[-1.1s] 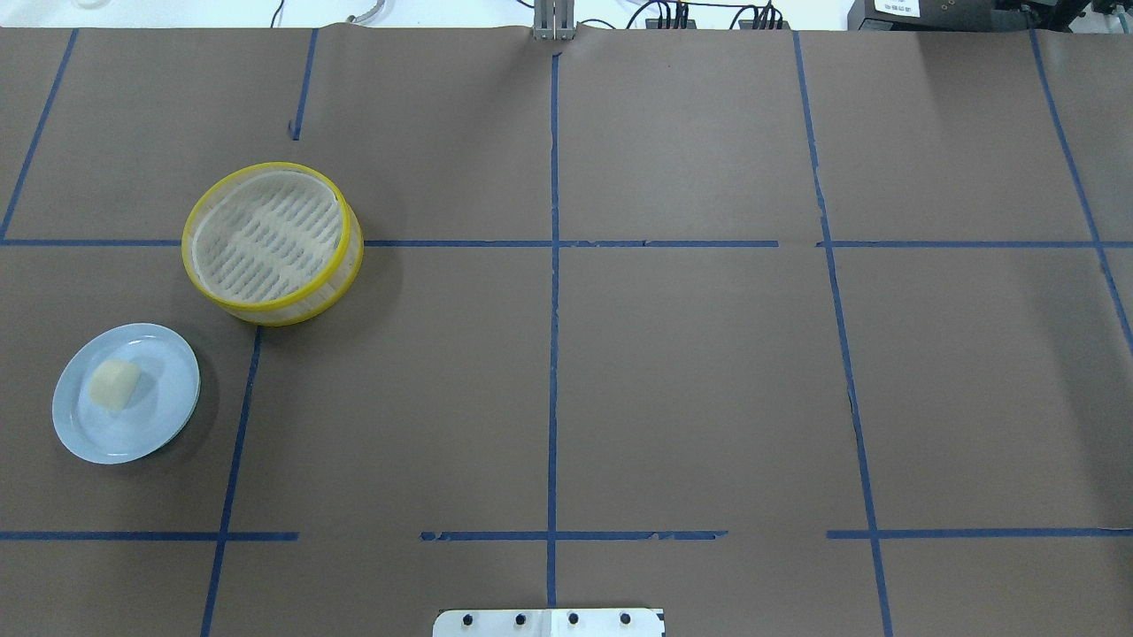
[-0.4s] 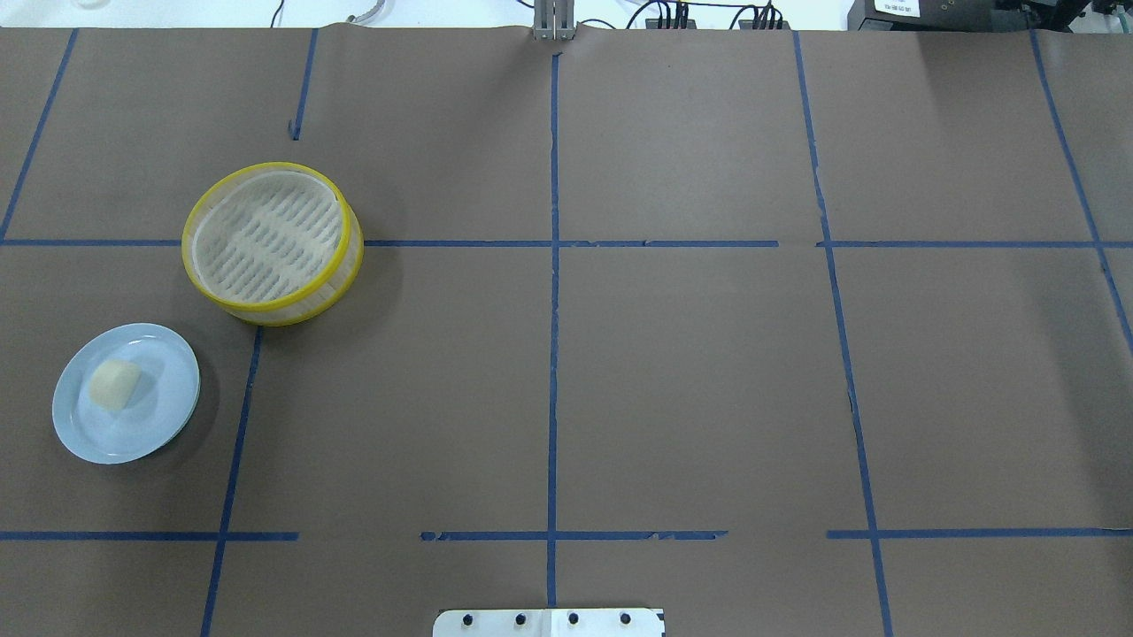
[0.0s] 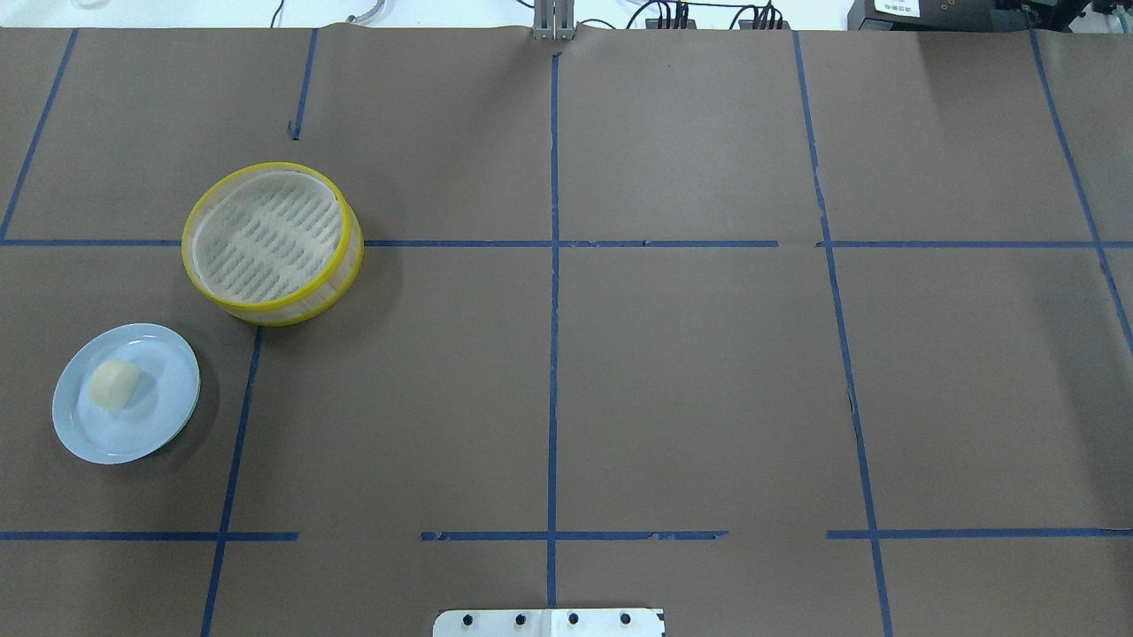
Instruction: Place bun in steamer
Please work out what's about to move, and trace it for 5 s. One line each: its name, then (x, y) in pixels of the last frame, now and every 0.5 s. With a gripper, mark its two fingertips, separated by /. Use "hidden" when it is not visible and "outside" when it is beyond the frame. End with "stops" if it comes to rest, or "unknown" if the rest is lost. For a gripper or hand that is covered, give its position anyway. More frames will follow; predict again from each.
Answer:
white bun: (115, 384) (115, 384) (115, 384) (115, 384) (115, 384) (115, 384) (115, 384) (115, 384) (116, 384) (123, 382) (146, 354)
robot's left gripper: outside outside outside outside (62, 299)/(119, 318) (91, 341)/(148, 358) (89, 371)/(144, 383) (99, 374)/(148, 385) (109, 379)/(147, 387) (120, 382)/(142, 387) (147, 360)/(166, 365)

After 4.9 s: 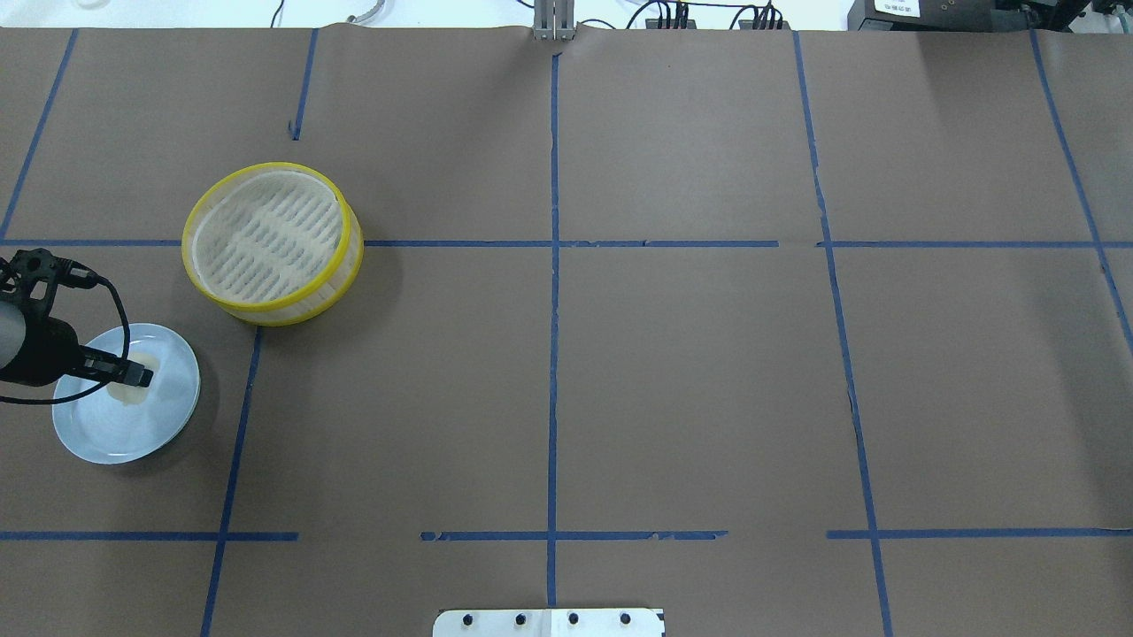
white bun: (131, 377) (185, 296) (217, 268) (247, 246) (262, 242) (271, 248) stops
robot's left gripper: (136, 372)/(155, 377) (184, 297)/(204, 299) (235, 238)/(255, 238) (247, 235)/(267, 233) (264, 249)/(285, 248) (264, 248)/(294, 246) (245, 237)/(305, 234) (132, 157)/(194, 157) outside/(1, 130) outside outside

